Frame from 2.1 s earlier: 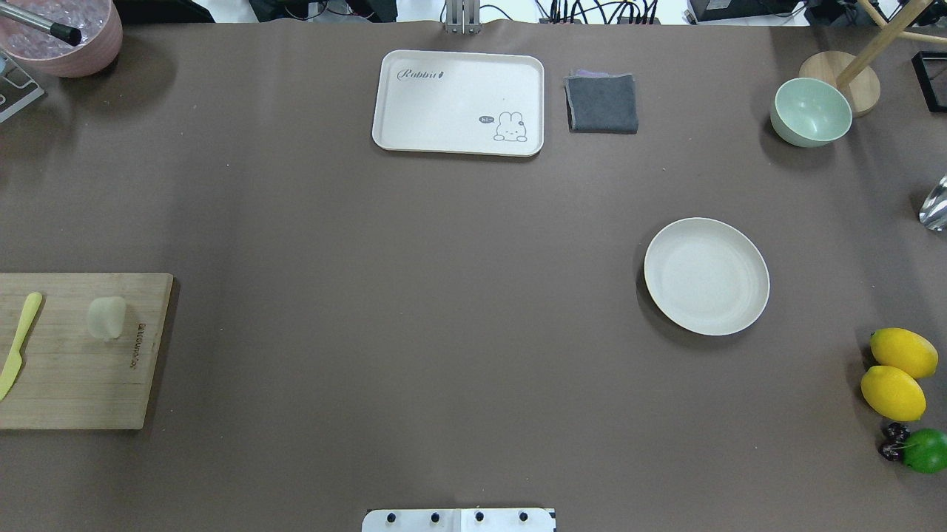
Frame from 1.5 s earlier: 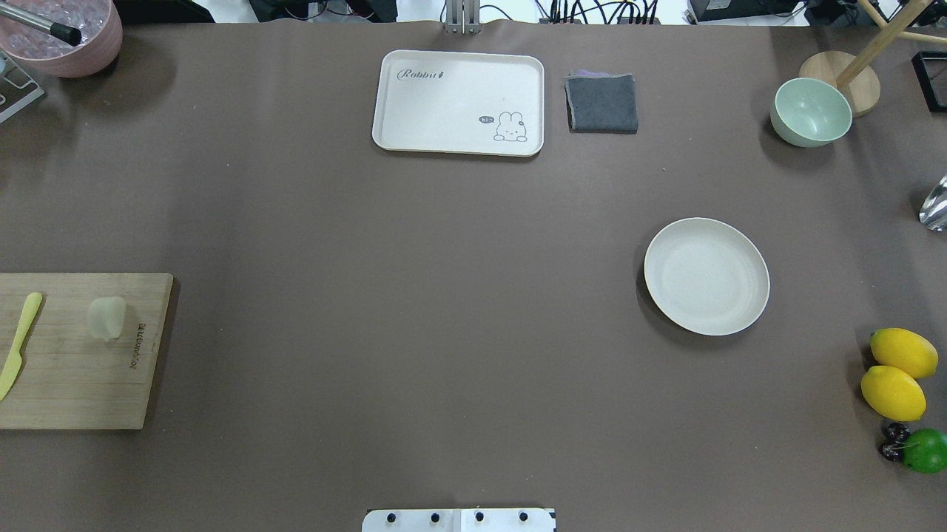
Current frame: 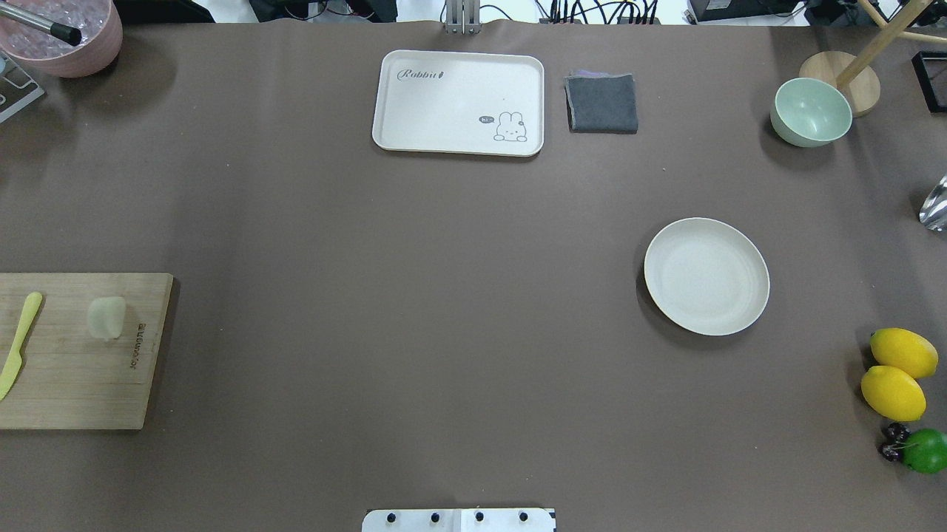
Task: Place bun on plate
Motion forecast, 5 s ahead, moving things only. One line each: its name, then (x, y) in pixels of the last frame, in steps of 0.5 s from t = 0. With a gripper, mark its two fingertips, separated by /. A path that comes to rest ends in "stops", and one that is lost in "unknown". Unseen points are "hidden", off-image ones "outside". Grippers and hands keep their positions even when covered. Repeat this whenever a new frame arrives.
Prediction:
round white plate: (707, 276) (707, 276) (707, 276) (707, 276) (707, 276) (707, 276) (707, 276) (705, 276) (659, 256) (570, 241) (497, 268)
robot's left gripper: outside outside outside outside outside outside outside outside outside outside (1, 226)/(56, 218)
robot's right gripper: outside outside outside outside (853, 235)/(894, 227) (773, 255)/(815, 248) (746, 263)/(784, 256) (744, 267)/(758, 264) (731, 255)/(733, 255) (624, 243)/(626, 243) (536, 277)/(539, 277)

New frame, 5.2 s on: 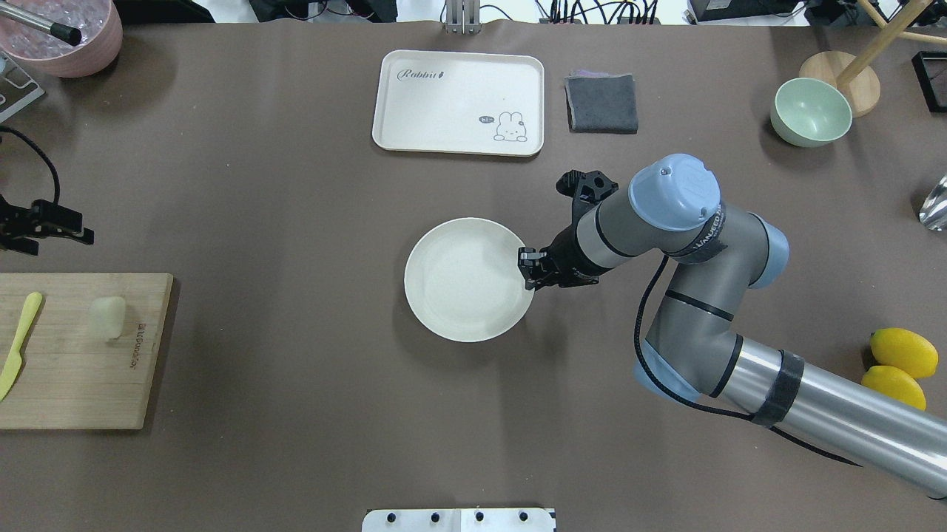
pale steamed bun: (107, 318) (107, 318) (107, 318) (107, 318) (153, 295) (273, 247) (375, 272) (437, 290) (448, 296) (458, 302) (462, 304)
robot's left gripper: (34, 248)/(87, 239) (63, 299)/(112, 289) (81, 317)/(126, 309) (101, 316)/(121, 312) (148, 292)/(157, 291) (274, 245)/(284, 241) (387, 268)/(399, 264) (441, 293)/(453, 290) (452, 302)/(469, 298) (449, 304)/(474, 298) (441, 304)/(481, 294)
robot's right gripper: (529, 284)/(531, 284) (525, 292)/(527, 293) (513, 292)/(535, 296) (501, 285)/(550, 294) (519, 260)/(568, 271) (591, 228)/(639, 240) (667, 220)/(714, 228) (760, 222)/(807, 221) (784, 227)/(831, 225) stops

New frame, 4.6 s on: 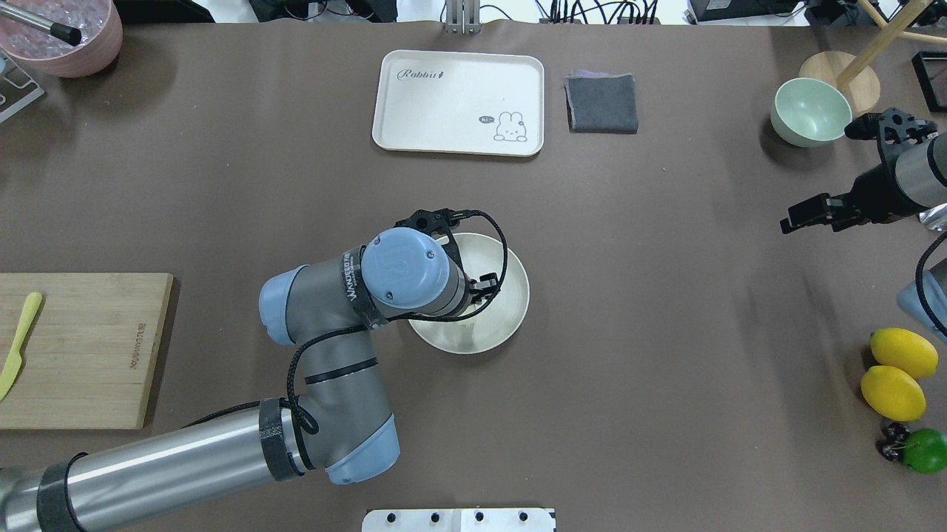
robot's left gripper: (447, 304)/(475, 297) (438, 299)/(482, 288) (345, 249)/(403, 245) (116, 197)/(177, 209) outside outside outside outside outside outside outside
robot's right gripper: (784, 227)/(831, 225) (789, 223)/(837, 222) (832, 216)/(880, 212) (930, 205)/outside outside outside outside outside outside stops

